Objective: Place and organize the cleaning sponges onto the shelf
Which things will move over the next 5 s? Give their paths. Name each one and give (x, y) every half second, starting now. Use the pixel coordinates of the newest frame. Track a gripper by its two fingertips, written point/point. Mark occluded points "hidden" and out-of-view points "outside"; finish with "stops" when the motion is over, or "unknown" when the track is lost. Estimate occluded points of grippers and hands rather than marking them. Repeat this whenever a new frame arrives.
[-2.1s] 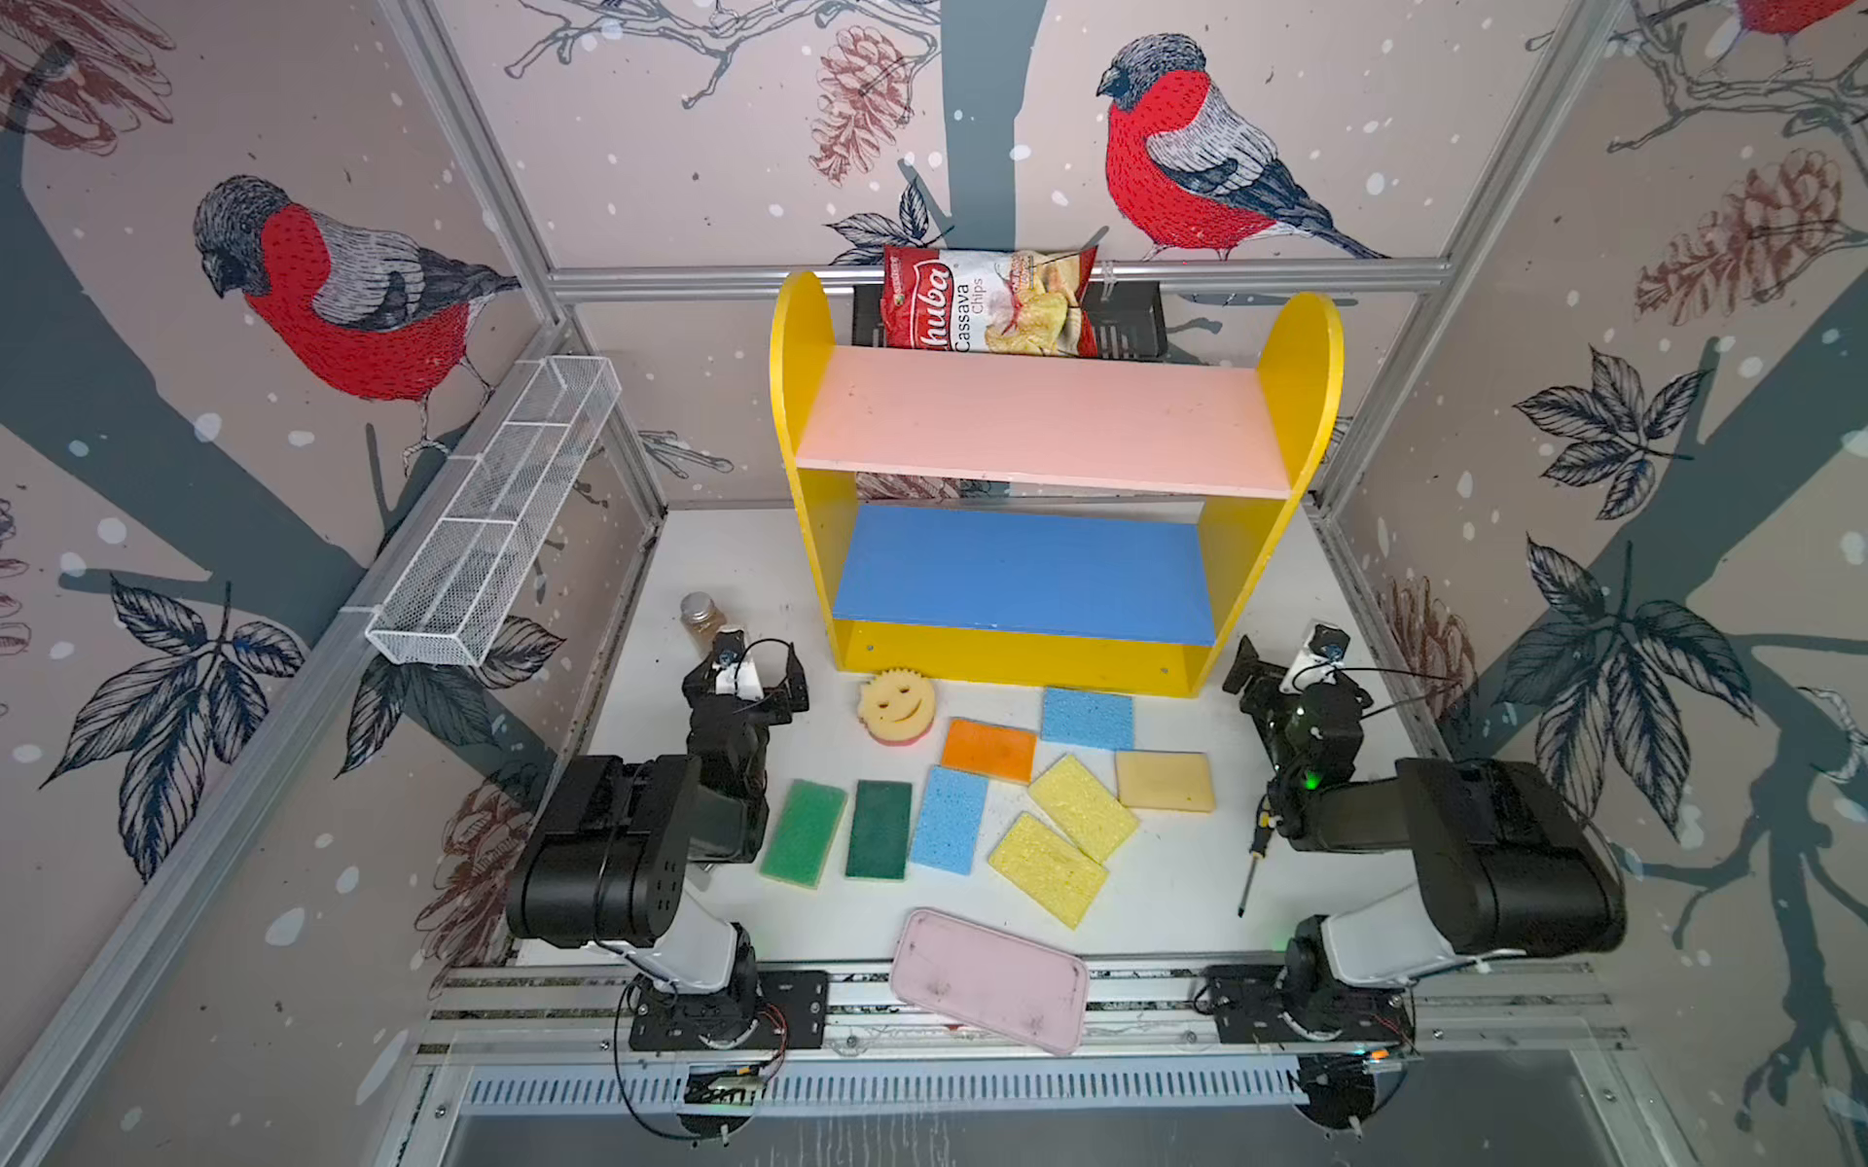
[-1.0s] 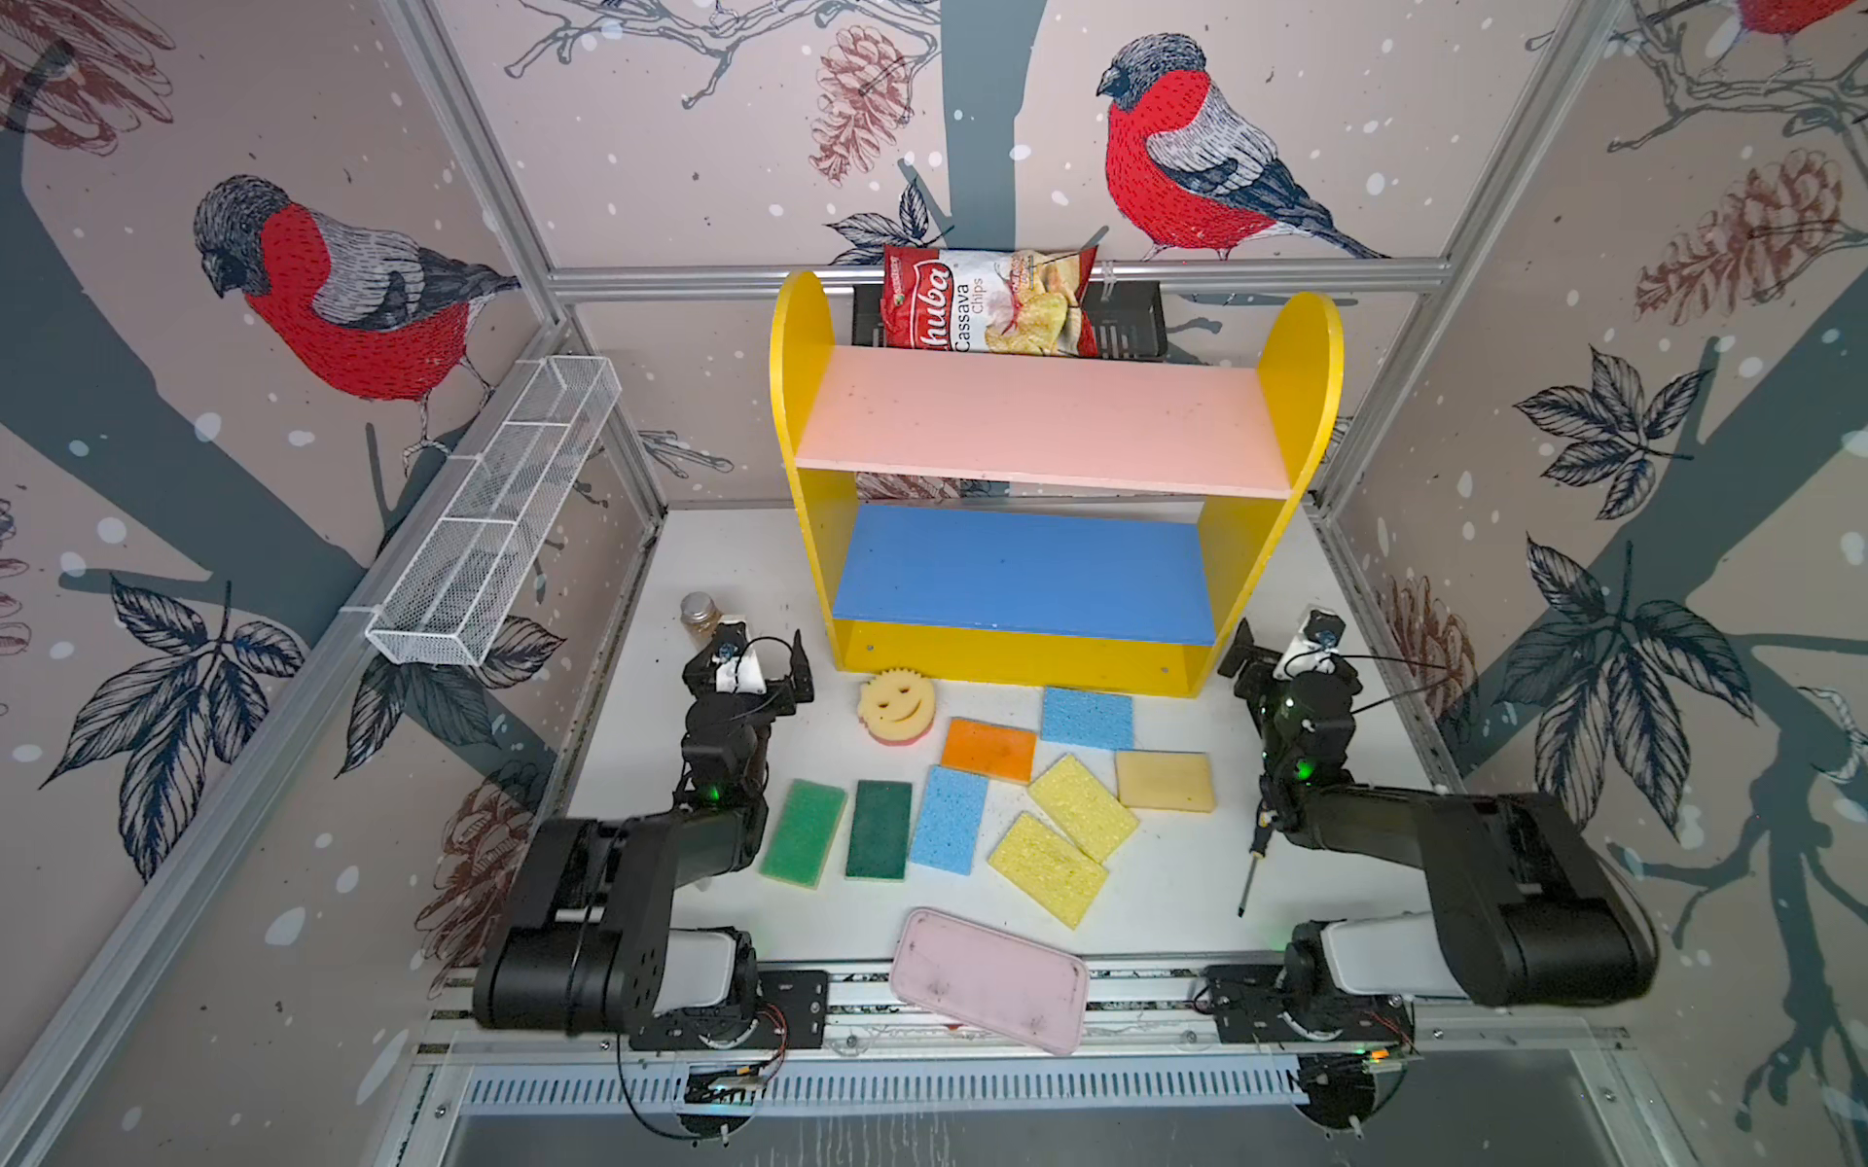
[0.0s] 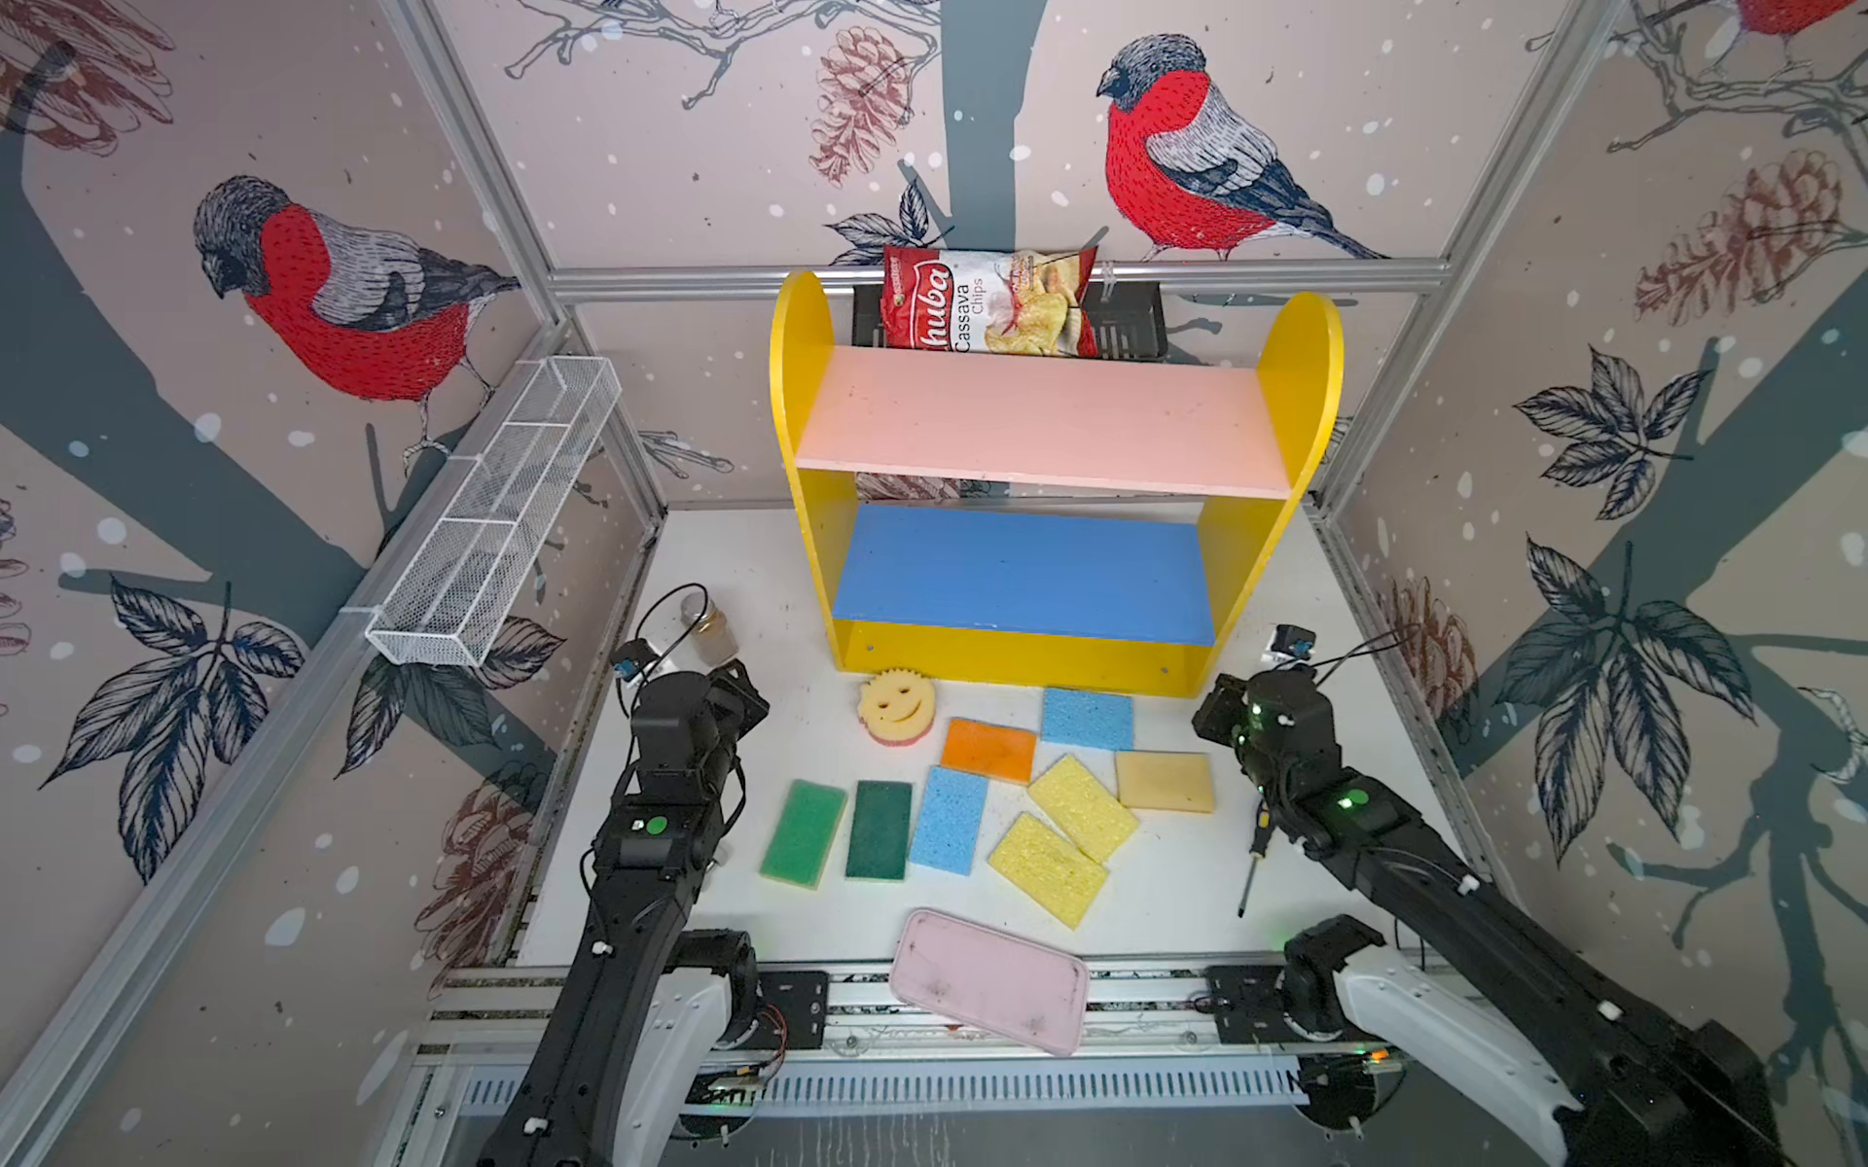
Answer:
robot's left gripper: (722, 677)/(738, 663) (778, 681)/(780, 679) (817, 662)/(819, 661) (834, 624)/(835, 623) (829, 611)/(831, 610) (804, 670)/(811, 666) (829, 708)/(859, 694) (872, 715)/(902, 703) (876, 713)/(896, 705) (844, 730)/(863, 722) (779, 731)/(800, 721)
robot's right gripper: (1221, 678)/(1222, 679) (1195, 656)/(1196, 657) (1197, 650)/(1198, 651) (1201, 610)/(1202, 610) (1173, 617)/(1175, 618) (1097, 671)/(1112, 673) (1033, 718)/(1066, 714) (995, 709)/(1031, 702) (999, 747)/(1042, 731) (978, 738)/(1016, 727) (981, 730)/(1022, 720)

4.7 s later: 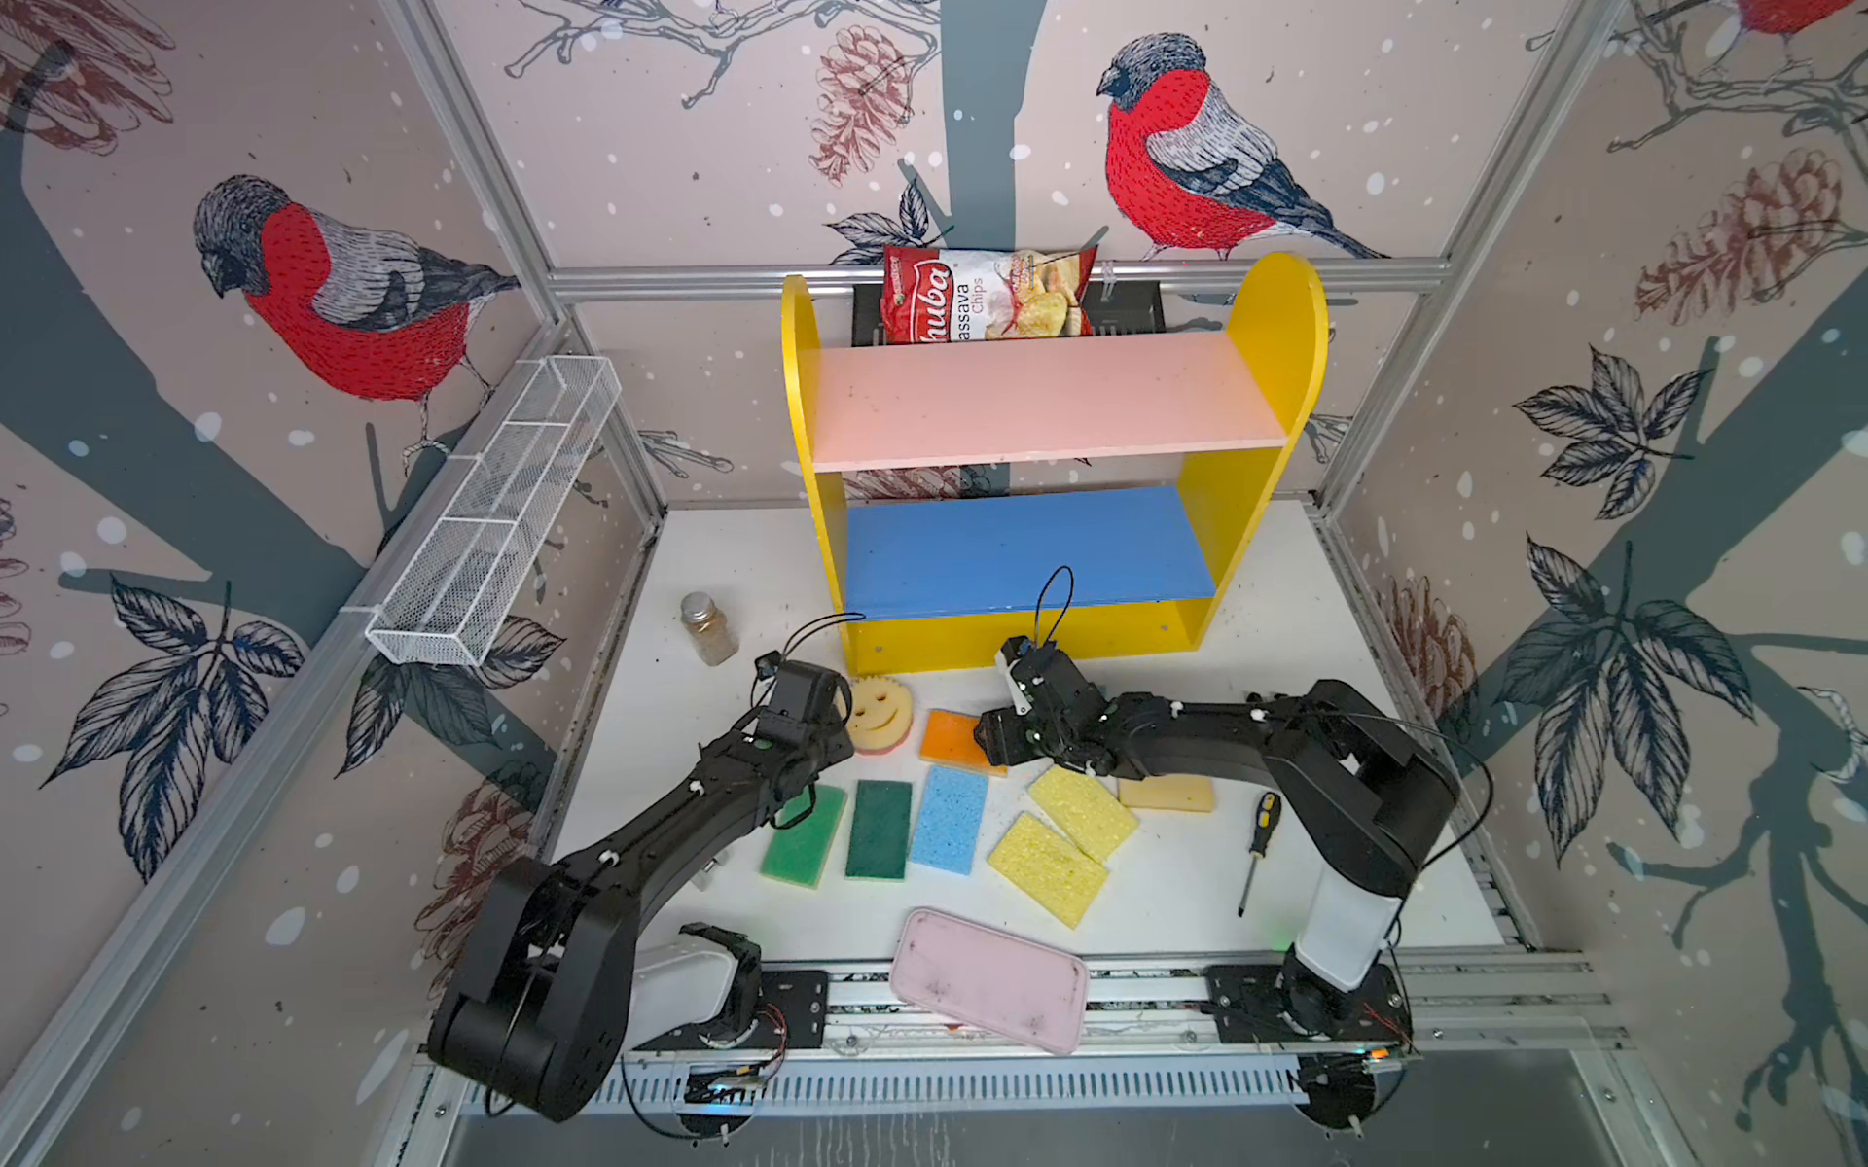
orange sponge: (966, 741) (965, 741) (963, 741) (965, 739) (971, 732) (965, 728) (963, 708) (942, 698) (931, 693) stops
robot's left gripper: (809, 740)/(828, 731) (808, 714)/(829, 704) (900, 715)/(920, 709) (872, 725)/(890, 719) (845, 706)/(867, 697) (849, 716)/(881, 703) (883, 722)/(908, 712) (915, 705)/(943, 694) (931, 682)/(934, 681) (921, 689)/(925, 687) (901, 693)/(935, 679)
robot's right gripper: (975, 736)/(1015, 726) (983, 728)/(1024, 718) (958, 728)/(997, 712) (972, 725)/(1004, 715) (977, 718)/(1018, 709) (968, 717)/(982, 711) (979, 700)/(981, 699) (952, 684)/(953, 684) (948, 702)/(976, 700) (951, 714)/(961, 715) (951, 709)/(952, 709)

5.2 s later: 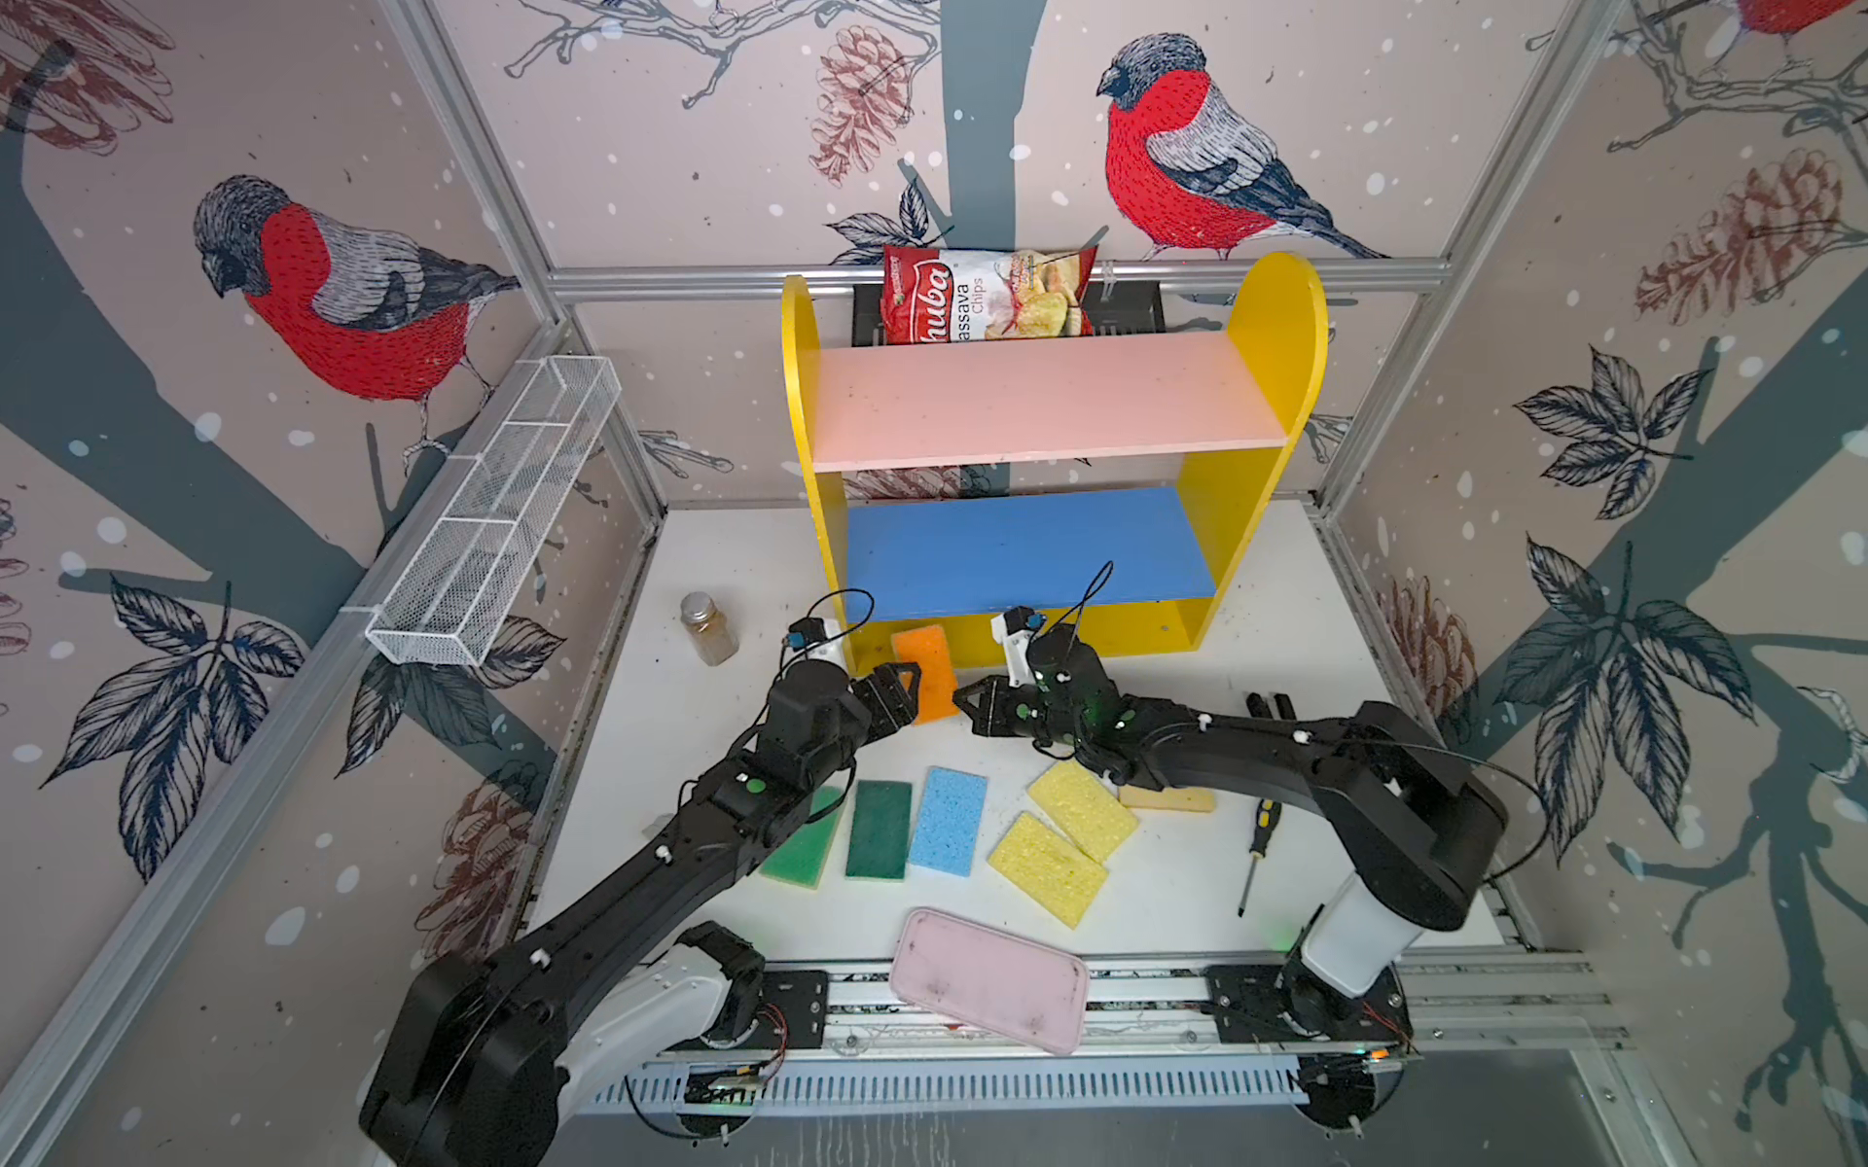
orange sponge: (925, 674) (919, 654) (919, 636) (922, 639) (922, 639) (921, 634) (916, 621) stops
robot's left gripper: (875, 687)/(917, 668) (779, 709)/(829, 681) (772, 719)/(823, 691) (774, 722)/(824, 694) (775, 728)/(824, 699) (767, 731)/(817, 702) (766, 743)/(815, 713) (769, 750)/(817, 720) stops
robot's right gripper: (954, 698)/(955, 698) (939, 677)/(940, 677) (936, 658)/(937, 658) (935, 656)/(956, 660) (936, 695)/(937, 695) (918, 697)/(919, 697) (920, 666)/(921, 667) (920, 656)/(921, 657) stops

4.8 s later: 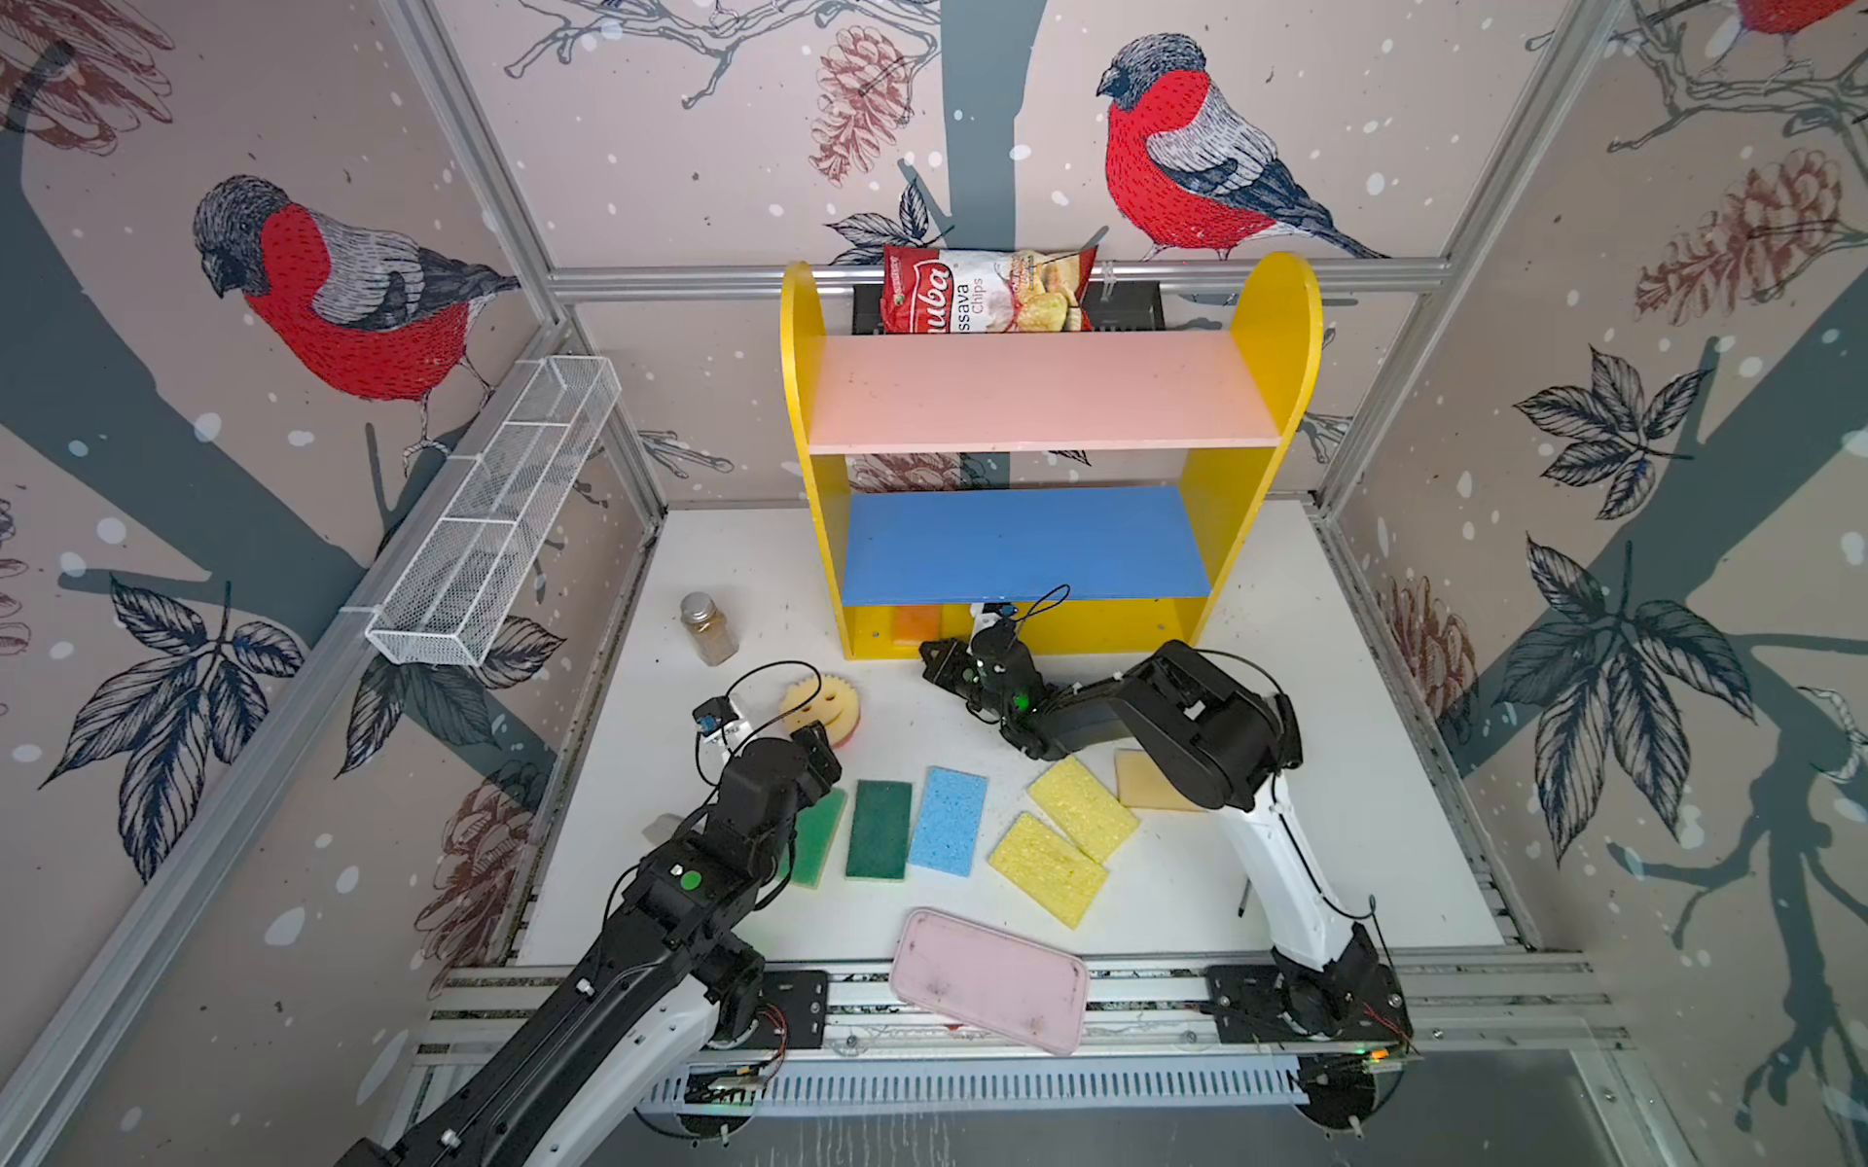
blue sponge: (1071, 709) (1071, 709) (1071, 709) (1071, 709) (1071, 709) (1052, 703) (1024, 697) (1024, 697) (999, 697) stops
robot's left gripper: (771, 756)/(819, 726) (775, 754)/(823, 725) (776, 751)/(823, 721) (800, 757)/(845, 732) (877, 760)/(924, 743) (930, 728)/(974, 712) (923, 739)/(965, 721) (920, 746)/(961, 726) (897, 747)/(938, 726) stops
robot's right gripper: (922, 648)/(922, 648) (927, 652)/(927, 652) (962, 678)/(963, 679) (1084, 714)/(1095, 717) (1129, 706)/(1165, 721) (1080, 710)/(1117, 719) (1003, 727)/(1040, 726) (1060, 689)/(1100, 693) (1002, 725)/(1040, 722) (1003, 699)/(1041, 700) (1009, 710)/(1010, 710)

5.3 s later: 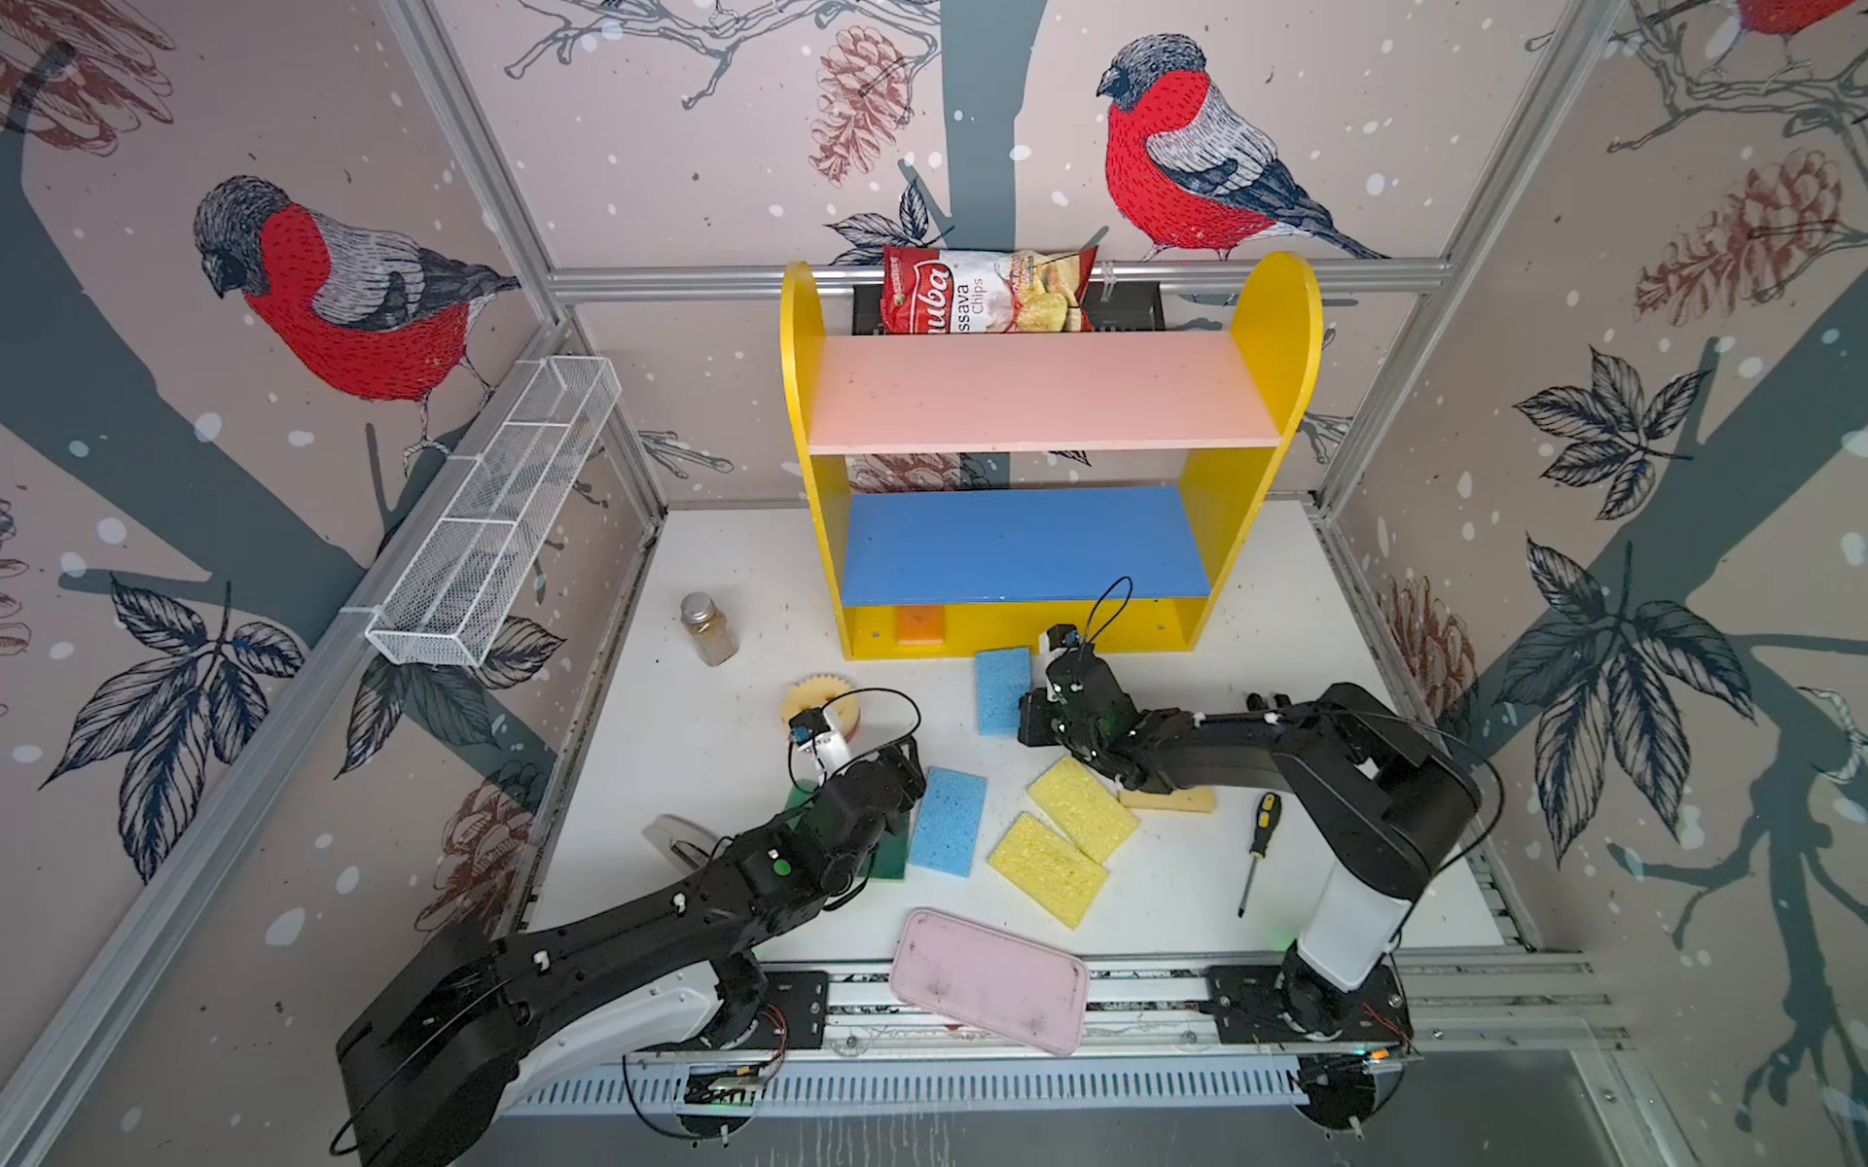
blue sponge: (1004, 691) (1000, 667) (996, 644) (992, 625) (992, 627) (992, 620) stops
robot's left gripper: (870, 762)/(912, 739) (850, 770)/(890, 744) (845, 774)/(885, 747) (845, 776)/(885, 749) (842, 778)/(884, 752) (840, 782)/(881, 754) (839, 784)/(881, 756) (841, 785)/(883, 757) (843, 779)/(886, 751) (837, 773)/(881, 746) (810, 777)/(854, 747)
robot's right gripper: (1021, 703)/(1022, 703) (1020, 652)/(1022, 652) (1009, 637)/(1011, 637) (1030, 640)/(1047, 640) (997, 696)/(997, 696) (994, 670)/(995, 670) (999, 652)/(1000, 652) (997, 648)/(998, 648) (1000, 656)/(1001, 656) (1013, 669)/(1016, 670) (979, 755)/(1015, 746)

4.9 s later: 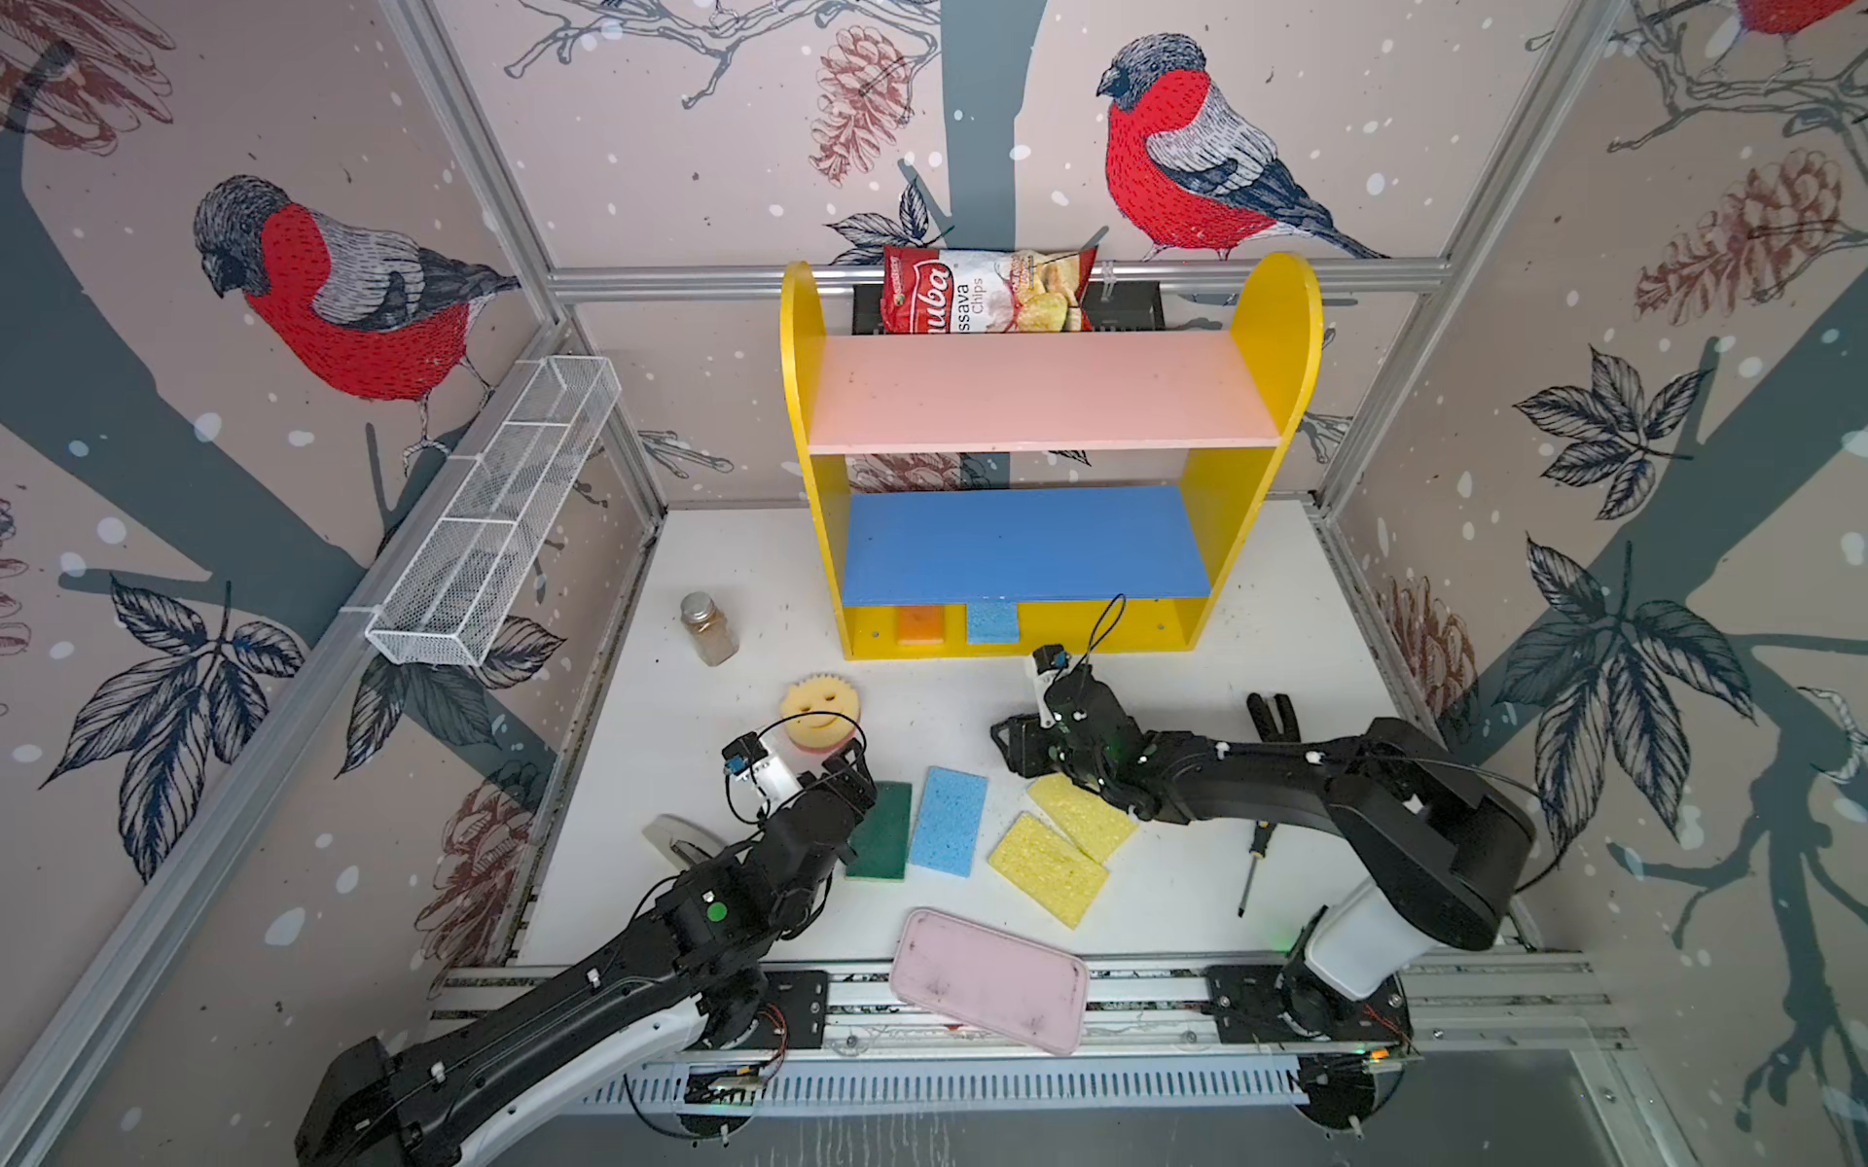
blue sponge: (949, 820) (940, 826) (947, 802) (966, 747) (974, 750) (977, 738) (982, 717) (1028, 702) (1074, 686) (1074, 665) (1065, 648)
robot's left gripper: (812, 774)/(856, 744) (810, 784)/(856, 754) (830, 778)/(878, 752) (892, 753)/(948, 742) (966, 740)/(974, 740) (975, 725)/(978, 724) (955, 713)/(957, 713) (953, 710)/(959, 709) (886, 709)/(939, 696) (871, 723)/(925, 706) (873, 726)/(929, 710)
robot's right gripper: (993, 731)/(1024, 726) (954, 788)/(983, 778) (977, 764)/(978, 763) (992, 706)/(993, 705) (985, 705)/(986, 704) (1002, 709)/(1031, 699) (986, 752)/(1002, 745) (974, 746)/(975, 746) (1072, 707)/(1073, 707) (1081, 680)/(1083, 680) (1071, 670)/(1084, 670)

